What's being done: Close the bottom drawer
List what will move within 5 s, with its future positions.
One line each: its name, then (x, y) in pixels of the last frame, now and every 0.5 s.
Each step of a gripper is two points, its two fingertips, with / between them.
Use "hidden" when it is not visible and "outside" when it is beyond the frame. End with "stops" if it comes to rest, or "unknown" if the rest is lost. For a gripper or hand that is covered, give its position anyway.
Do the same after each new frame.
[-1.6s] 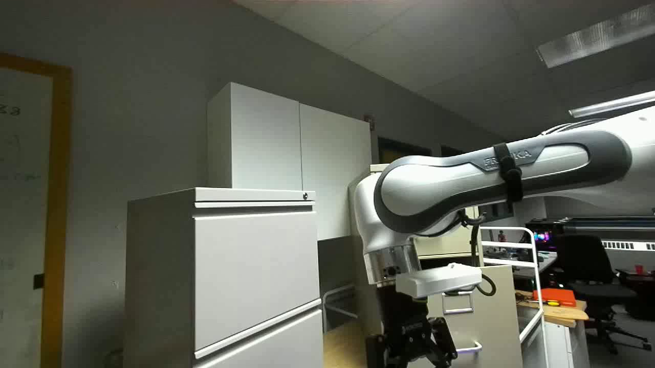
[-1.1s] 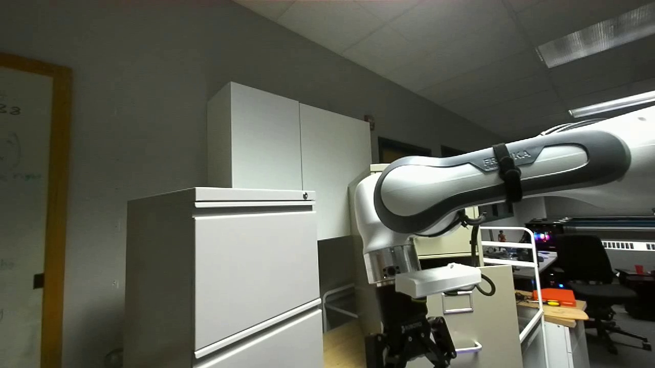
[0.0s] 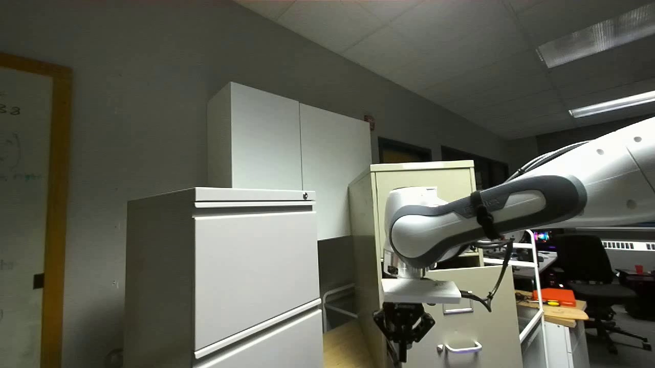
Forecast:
beige filing cabinet drawer: (456, 324) (455, 323) (453, 321) (451, 320) (448, 317) (446, 314) stops
gripper: (403, 359)/(403, 359) (423, 342)/(423, 342) (421, 317)/(421, 317) (423, 309)/(423, 308) (431, 290)/(431, 290) (423, 289)/(422, 289) (393, 284)/(393, 284) (369, 276)/(368, 276) (355, 279)/(354, 279) (374, 287)/(373, 287) (394, 303)/(394, 302)

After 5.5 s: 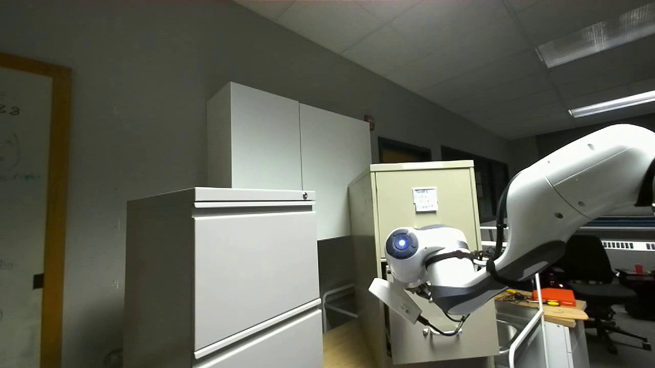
gripper: (414, 290)/(414, 290) (408, 289)/(407, 289) (407, 289)/(407, 288) (407, 288)/(407, 288) (405, 286)/(404, 286) (395, 278)/(395, 278) (392, 278)/(391, 278) (361, 294)/(361, 294) (359, 362)/(359, 362) outside outside

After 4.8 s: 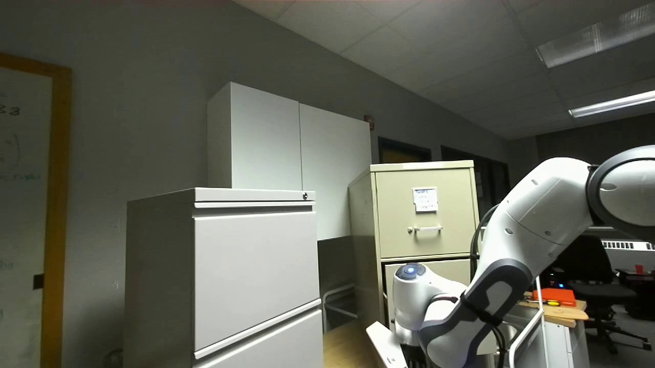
gripper: outside (418, 343)/(418, 343) (424, 293)/(423, 293) (386, 301)/(385, 301) (365, 302)/(365, 302) (361, 320)/(360, 320) (373, 326)/(373, 326) (392, 322)/(392, 322) (422, 316)/(422, 316) (428, 310)/(428, 309) (423, 300)/(423, 300)

